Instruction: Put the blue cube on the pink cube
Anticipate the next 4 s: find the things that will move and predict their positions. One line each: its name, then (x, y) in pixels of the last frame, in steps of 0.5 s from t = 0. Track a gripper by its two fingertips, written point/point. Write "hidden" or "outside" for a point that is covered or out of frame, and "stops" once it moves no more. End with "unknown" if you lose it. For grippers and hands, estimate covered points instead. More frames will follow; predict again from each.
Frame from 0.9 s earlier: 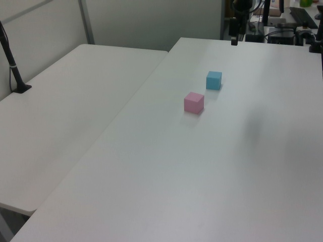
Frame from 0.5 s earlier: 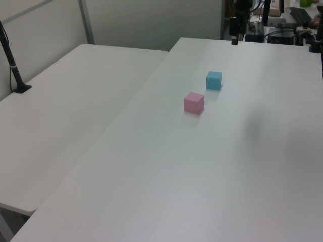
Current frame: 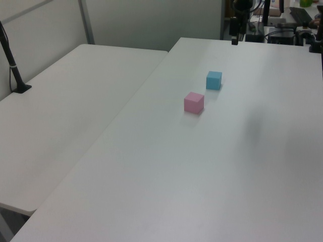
blue cube: (214, 81) (214, 81) (214, 81) (214, 81) (208, 77) (199, 79) (195, 87) (194, 91) (194, 91)
gripper: (243, 34)/(235, 45) (236, 42)/(230, 52) (225, 61)/(219, 71) (218, 75)/(212, 86) (212, 74)/(207, 81) (202, 75)/(196, 83) (198, 83)/(192, 91) (202, 75)/(193, 86) (229, 43)/(220, 54)

